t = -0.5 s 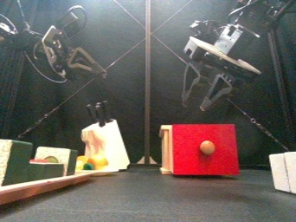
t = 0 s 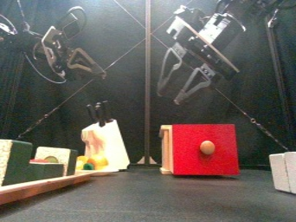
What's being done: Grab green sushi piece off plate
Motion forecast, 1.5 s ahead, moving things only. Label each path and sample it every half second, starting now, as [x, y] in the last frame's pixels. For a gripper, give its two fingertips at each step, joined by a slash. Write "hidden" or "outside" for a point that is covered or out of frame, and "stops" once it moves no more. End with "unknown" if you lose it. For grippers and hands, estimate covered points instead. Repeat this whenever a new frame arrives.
right gripper: [160, 95]/[176, 103] [115, 94]/[131, 109] [69, 129]/[93, 138] [51, 152]/[77, 157]

